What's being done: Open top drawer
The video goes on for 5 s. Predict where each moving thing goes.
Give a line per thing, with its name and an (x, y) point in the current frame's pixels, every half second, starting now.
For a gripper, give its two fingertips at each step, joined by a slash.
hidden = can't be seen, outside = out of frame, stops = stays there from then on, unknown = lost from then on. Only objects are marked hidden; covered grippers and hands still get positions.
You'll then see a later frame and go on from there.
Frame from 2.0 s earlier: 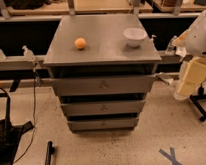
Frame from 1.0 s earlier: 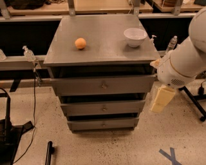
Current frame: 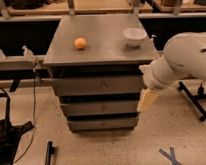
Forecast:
gray top drawer: (103, 82) (103, 82) (103, 82) (103, 82) (103, 82) (103, 82) (103, 82) (103, 85) (104, 88) stops
robot gripper: (139, 67)/(139, 110) (130, 70)/(128, 109) (130, 67)/(128, 107) (128, 71)/(126, 108) (124, 72)/(122, 106) (119, 73)/(118, 102) (115, 73)/(114, 94) (113, 81)/(113, 93) (112, 89)/(112, 92) (113, 86)/(115, 96) (115, 84)/(116, 88)

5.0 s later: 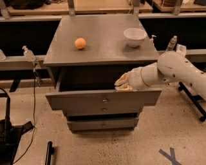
gray top drawer: (104, 90) (104, 90) (104, 90) (104, 90) (104, 92) (104, 94) (105, 95) stops
robot gripper: (115, 84)/(116, 88) (113, 81)/(114, 83) (112, 81)/(113, 83) (112, 87)/(113, 89) (115, 90)/(116, 92) (118, 92)/(119, 95) (118, 92)/(119, 95) (113, 88)/(114, 91) (108, 88)/(109, 90) (108, 93)/(109, 95) (111, 96)/(112, 99)

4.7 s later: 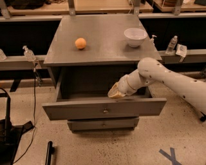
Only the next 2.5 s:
robot gripper: (108, 94)/(109, 96) (112, 97)/(113, 100) (114, 99)/(115, 102) (116, 91)/(117, 93) (118, 84)/(119, 86) (117, 85)/(118, 87)

